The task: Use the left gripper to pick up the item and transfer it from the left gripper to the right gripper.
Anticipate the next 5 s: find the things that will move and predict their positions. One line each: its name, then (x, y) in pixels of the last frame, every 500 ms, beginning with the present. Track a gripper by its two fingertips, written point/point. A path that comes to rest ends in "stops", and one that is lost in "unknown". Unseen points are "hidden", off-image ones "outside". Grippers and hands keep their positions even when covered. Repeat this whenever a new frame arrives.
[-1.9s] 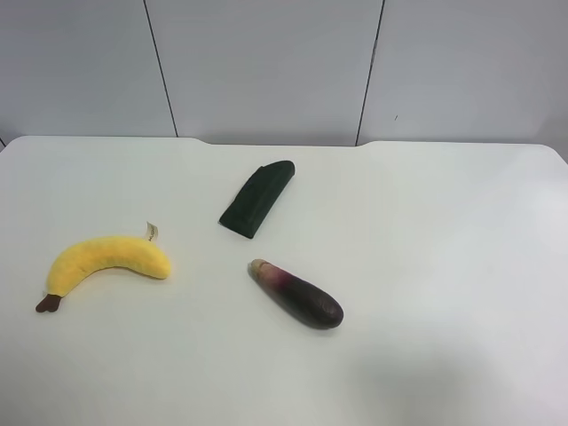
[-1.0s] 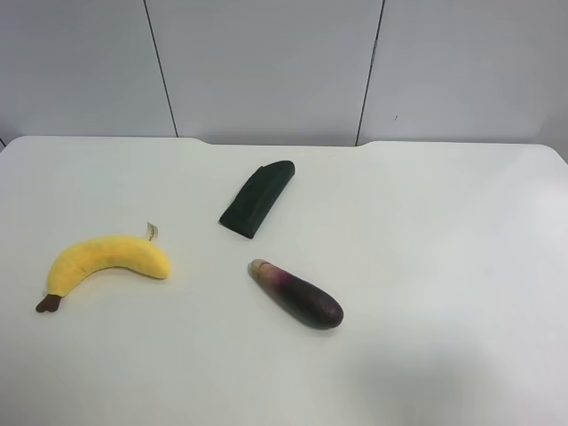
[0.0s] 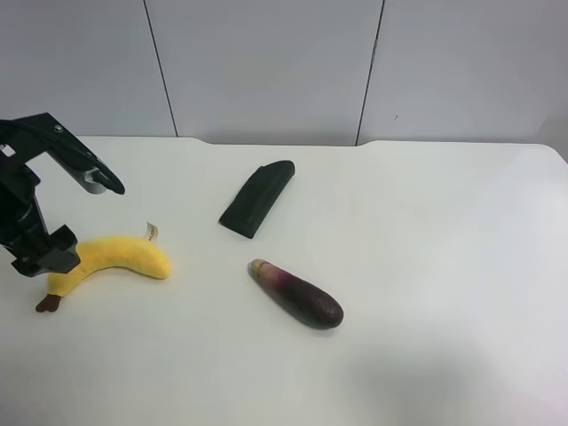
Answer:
yellow plush banana: (105, 260) (105, 260) (105, 260) (107, 263) (111, 268) (127, 251) (186, 208) (239, 218) (246, 221) (254, 199) (256, 193)
left gripper: (74, 267)/(74, 240) (88, 295)/(92, 267) (98, 297)/(99, 272) (96, 298)/(98, 276) (85, 300)/(90, 280) (94, 282)/(100, 265) (145, 239)/(154, 221) (190, 257)/(201, 234) (197, 261)/(207, 237) (202, 235)/(212, 214) (203, 228)/(213, 208)
right gripper: outside outside outside outside outside outside outside outside outside (363, 259)/(410, 194) (312, 251)/(362, 188)

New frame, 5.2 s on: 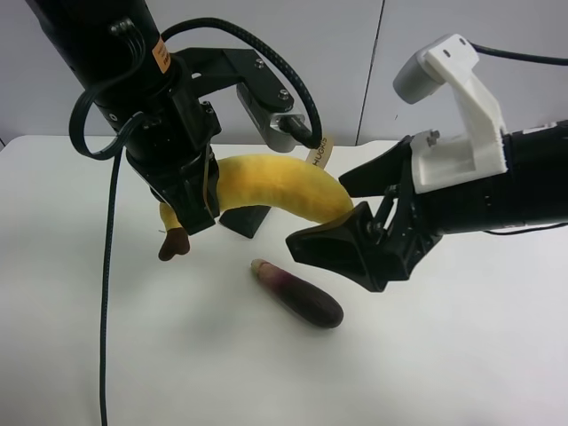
yellow plush banana: (256, 193) (256, 194) (255, 197) (249, 201) (249, 201) (249, 201) (249, 201) (249, 201) (250, 197) (258, 172) (349, 166)
left gripper: (203, 228)/(213, 208) (204, 230)/(214, 209) (203, 231)/(214, 210) (217, 239)/(223, 190) (175, 203)/(166, 140) (64, 179)/(13, 86) outside outside outside outside outside
right gripper: (289, 248)/(341, 185) (257, 220)/(306, 166) (271, 207)/(292, 180) (274, 204)/(288, 183) (274, 204)/(288, 183) (274, 204)/(288, 183) (274, 204)/(288, 183) (274, 204)/(288, 183) (275, 201)/(290, 180) (285, 180)/(300, 163) (369, 170)/(378, 151)

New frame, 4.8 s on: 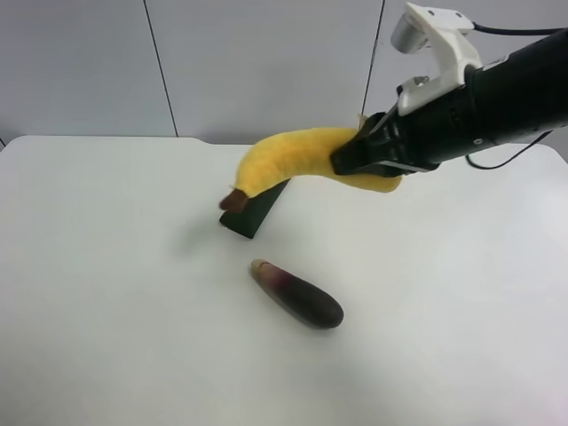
yellow plush banana: (311, 159) (408, 176) (394, 209) (379, 240) (377, 246) stops
right gripper: (333, 165)/(348, 150) (423, 178)/(424, 154) (409, 210)/(405, 184) (378, 227)/(418, 223) (389, 195)/(446, 193) outside outside outside outside outside outside

